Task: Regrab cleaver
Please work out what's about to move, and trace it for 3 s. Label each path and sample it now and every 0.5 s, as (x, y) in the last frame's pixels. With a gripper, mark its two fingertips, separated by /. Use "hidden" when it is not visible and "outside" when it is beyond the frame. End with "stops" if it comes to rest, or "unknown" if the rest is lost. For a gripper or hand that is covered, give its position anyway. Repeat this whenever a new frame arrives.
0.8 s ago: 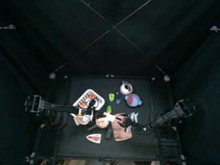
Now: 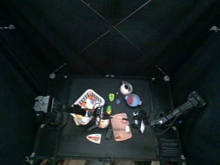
toy cleaver with black handle: (117, 118) (119, 120) (120, 120) (120, 120) (121, 121) stops
robot's left gripper: (111, 117)/(110, 120) (114, 118)/(113, 121) (115, 118)/(115, 121) (115, 119)/(115, 122) (115, 120)/(115, 123) stops
robot's right gripper: (128, 127)/(130, 119) (135, 120)/(140, 116) (141, 115)/(145, 109) (134, 125)/(135, 118) (131, 126)/(132, 119) (129, 126)/(130, 120) (130, 124)/(130, 121)

